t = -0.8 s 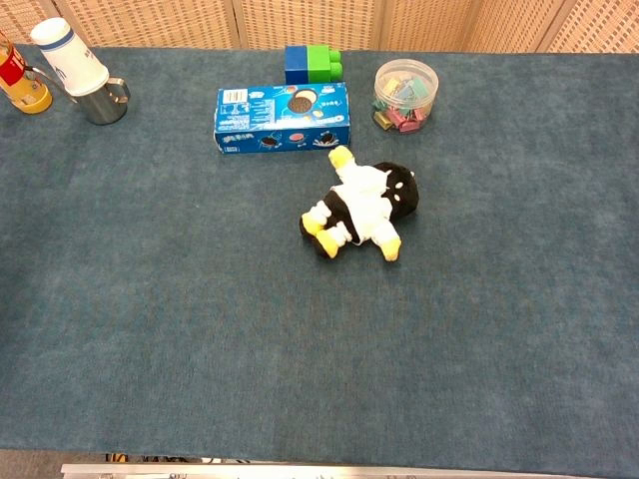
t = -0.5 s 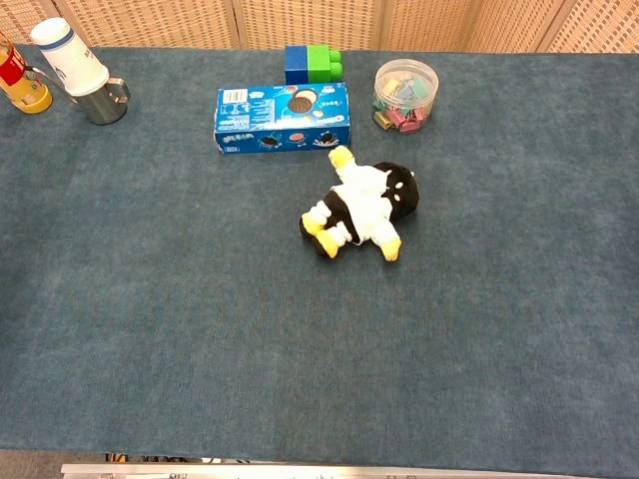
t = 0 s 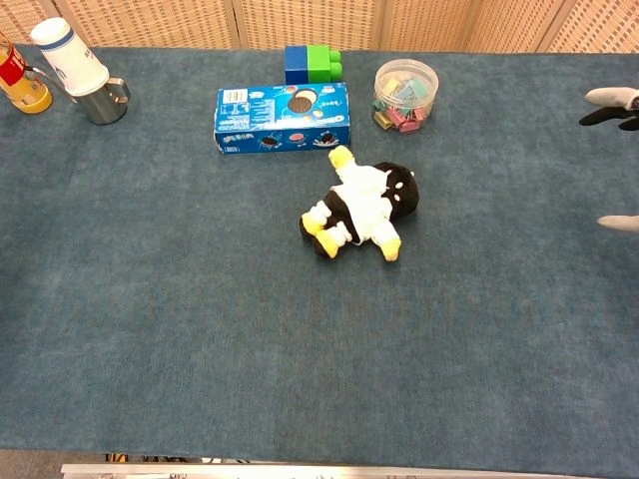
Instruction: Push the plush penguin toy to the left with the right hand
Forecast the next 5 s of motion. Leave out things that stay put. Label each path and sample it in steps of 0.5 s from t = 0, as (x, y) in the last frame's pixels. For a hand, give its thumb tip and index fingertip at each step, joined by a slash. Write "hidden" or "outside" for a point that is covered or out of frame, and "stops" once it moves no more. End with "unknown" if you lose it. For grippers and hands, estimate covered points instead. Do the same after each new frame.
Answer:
plush penguin toy: (360, 205) (360, 205) (360, 205) (360, 205) (352, 208) (349, 210) (347, 213) (346, 214) (347, 215) stops
right robot hand: (599, 222)/(586, 97) (493, 203)/(484, 97) (430, 168)/(416, 105) (386, 169)/(374, 124) (354, 181)/(344, 140) (351, 181)/(340, 137) (356, 191)/(341, 144) (353, 186)/(341, 140) (357, 181)/(345, 135) (351, 185)/(340, 138) (371, 191)/(355, 138)

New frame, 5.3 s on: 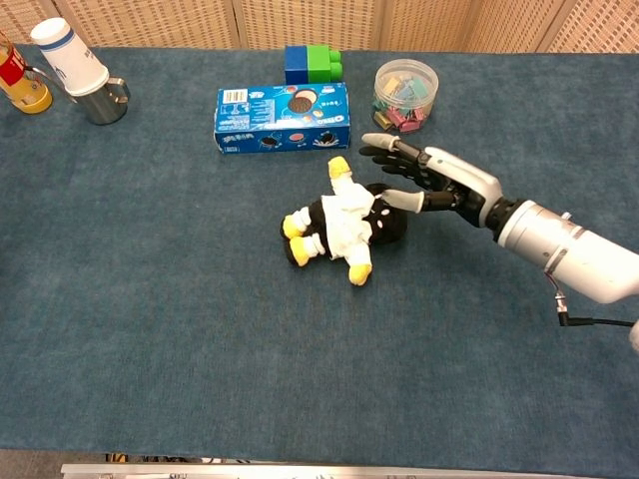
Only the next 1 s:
right robot hand: (382, 196)/(363, 138) (472, 208)/(450, 96) outside

